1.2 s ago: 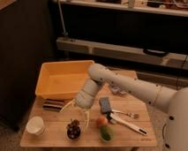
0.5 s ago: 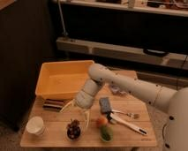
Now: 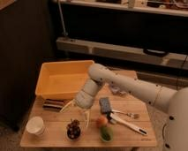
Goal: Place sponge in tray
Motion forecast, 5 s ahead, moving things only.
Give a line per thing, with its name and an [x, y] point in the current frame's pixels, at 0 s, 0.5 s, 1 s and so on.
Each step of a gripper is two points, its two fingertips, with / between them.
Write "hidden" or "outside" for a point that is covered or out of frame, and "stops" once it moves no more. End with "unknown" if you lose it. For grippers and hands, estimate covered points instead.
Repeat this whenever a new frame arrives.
robot's right gripper: [83, 129]/[61, 115] [83, 129]/[61, 115] [83, 129]/[61, 115] [86, 119]/[62, 110] [88, 112]/[63, 111] [92, 111]/[66, 113] [98, 103]/[73, 112] [98, 103]/[74, 111] [102, 91]/[80, 99] [109, 81]/[90, 90] [113, 83]/[95, 90]

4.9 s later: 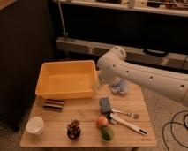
blue-gray sponge: [105, 105] [105, 105] [105, 105] [105, 105] [105, 106] [105, 106] [103, 105] [102, 91] [101, 77] [89, 71] [75, 78]
robot's right gripper: [112, 82]/[94, 89] [115, 86]/[97, 93] [118, 95]/[99, 99] [114, 99]/[96, 103] [110, 100]/[93, 104] [105, 102]/[93, 105] [101, 102]/[99, 102] [104, 90]/[102, 90] [103, 71]/[102, 72] [84, 67]/[83, 67] [71, 74]/[68, 74]

